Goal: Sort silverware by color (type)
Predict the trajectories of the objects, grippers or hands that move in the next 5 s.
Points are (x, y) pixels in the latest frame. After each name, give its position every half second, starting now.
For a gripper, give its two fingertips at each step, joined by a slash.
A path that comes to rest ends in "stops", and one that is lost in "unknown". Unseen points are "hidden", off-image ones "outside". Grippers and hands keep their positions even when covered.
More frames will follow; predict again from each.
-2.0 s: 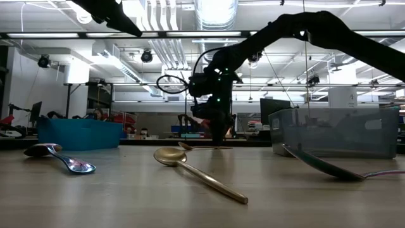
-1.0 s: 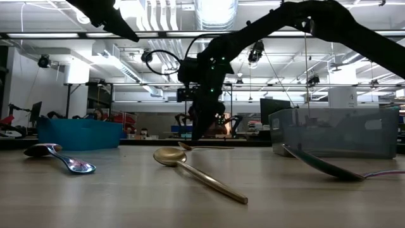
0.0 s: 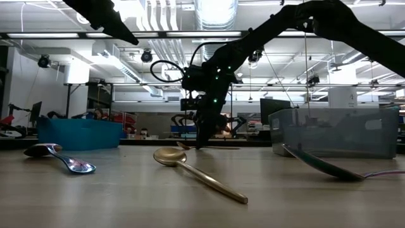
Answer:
gold spoon: (206, 147) (208, 132) (212, 117) (224, 103) (237, 88) (254, 93) (271, 101) (276, 111) (278, 115) (288, 102) (314, 107)
robot's left gripper: (137, 43)/(138, 44) (136, 45)/(136, 45) (136, 45)/(136, 45) (136, 45)/(137, 45) (136, 46)/(136, 46) (136, 46)/(136, 46) (136, 46)/(136, 46) (136, 46)/(136, 46) (133, 42)/(132, 41) (129, 34)/(129, 32) (130, 35)/(130, 34)
robot's right gripper: (199, 152)/(199, 152) (193, 135)/(193, 135) (196, 113)/(196, 113) (213, 87)/(213, 87) (228, 83)/(228, 83) (243, 94)/(243, 94) (259, 103)/(259, 103) (267, 114)/(266, 114) (264, 116)/(264, 116) (266, 102)/(265, 102) (302, 99)/(302, 99)

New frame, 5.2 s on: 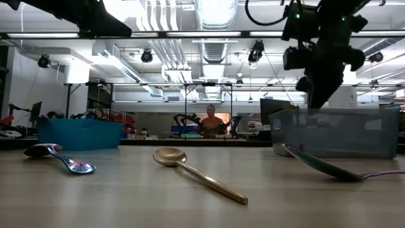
gold spoon: (328, 117) (324, 125) hidden hidden hidden hidden hidden hidden hidden hidden hidden
robot's left gripper: (131, 35)/(131, 33) (131, 34)/(132, 32) (134, 37)/(134, 35) (136, 41)/(136, 40) (136, 42)/(137, 40) (138, 38)/(139, 36) (139, 38)/(140, 35) (136, 25)/(135, 19) (105, 51)/(106, 43) (82, 80)/(86, 74) (108, 71)/(112, 64)
robot's right gripper: (311, 113)/(311, 113) (306, 121)/(305, 121) (311, 134)/(310, 134) (308, 133)/(308, 133) (308, 133)/(308, 133) (308, 133)/(307, 133) (302, 126)/(300, 126) (250, 81)/(250, 82) (237, 60)/(238, 61) stops

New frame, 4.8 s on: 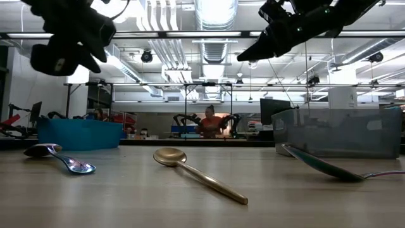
iridescent spoon: (60, 158) (60, 158) (60, 158) (60, 158) (62, 153) (93, 122) (137, 29) (132, 27) (131, 12) (131, 3) (132, 2)
robot's left gripper: (98, 72)/(102, 64) (83, 80)/(81, 75) (73, 129)/(57, 131) (62, 151)/(39, 156) (58, 162)/(48, 164) (104, 130)/(104, 131) (149, 23)/(149, 23) (138, 20)/(138, 20) outside outside outside
robot's right gripper: (237, 59)/(237, 59) (236, 58)/(237, 58) (236, 58)/(236, 58) (236, 58)/(237, 58) (236, 58)/(236, 58) (236, 57)/(236, 57) (225, 27)/(225, 30) (203, 9)/(203, 12) (168, 38)/(169, 42) (164, 28)/(163, 34) (160, 18)/(156, 35)

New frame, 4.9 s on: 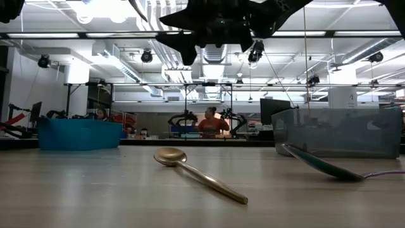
iridescent spoon: (132, 1) (134, 4) (137, 5) (139, 5) (135, 2) (136, 7) (145, 32) (165, 63) (176, 84) (172, 87) (173, 89)
robot's left gripper: outside outside outside outside outside outside (129, 35)/(133, 41) (131, 51)/(134, 54) (160, 58)/(164, 65) (182, 83)/(184, 93) (188, 89)/(190, 96)
robot's right gripper: (161, 20)/(158, 35) (152, 6)/(147, 24) (145, 2)/(139, 19) (142, 6)/(141, 9) (141, 8)/(141, 8) (143, 12)/(142, 13) (164, 41)/(164, 42) (210, 82)/(210, 83) (207, 81)/(207, 81) (205, 87)/(205, 87) (206, 87)/(206, 87)

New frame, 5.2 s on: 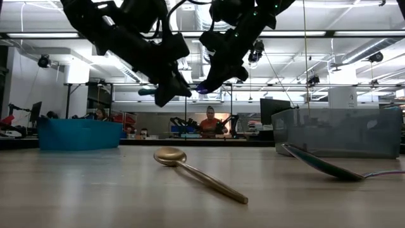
iridescent spoon: (173, 90) (173, 91) (172, 93) (163, 92) (116, 75) (102, 81) (87, 87) (75, 94) (77, 106) hidden hidden
robot's left gripper: (188, 89)/(190, 94) (188, 90)/(189, 93) (188, 93)/(188, 94) (174, 95)/(174, 95) (128, 82)/(128, 82) (100, 81)/(100, 81) (85, 91)/(85, 91) (77, 106)/(77, 106) (80, 120)/(80, 121) (80, 120)/(80, 122) (94, 110)/(96, 112)
robot's right gripper: (207, 88)/(207, 88) (207, 88)/(207, 88) (204, 86)/(205, 86) (204, 74)/(209, 77) (212, 63)/(217, 67) (216, 78)/(220, 81) stops

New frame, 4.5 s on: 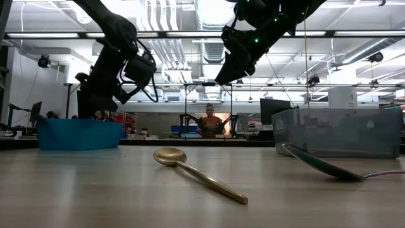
gold spoon: (197, 174) (197, 174) (197, 174) (197, 174) (197, 174) (197, 174) (197, 174) (197, 174) (197, 174) (197, 174) (219, 170)
robot's left gripper: (80, 120)/(80, 122) (94, 110)/(96, 112) (152, 63)/(153, 62) (155, 38)/(155, 35) (157, 38)/(156, 35) (176, 54)/(177, 50) (174, 106)/(178, 106) (167, 131)/(170, 133) (164, 134)/(167, 136) (149, 83)/(152, 84) (139, 40)/(142, 42)
robot's right gripper: (216, 82)/(220, 84) (215, 81)/(219, 83) (201, 70)/(207, 77) (220, 66)/(224, 78) (299, 23)/(297, 55) outside/(344, 45) (309, 34)/(301, 62) (279, 41)/(279, 62) (214, 95)/(225, 103) (185, 126)/(203, 130) (185, 166)/(203, 160)

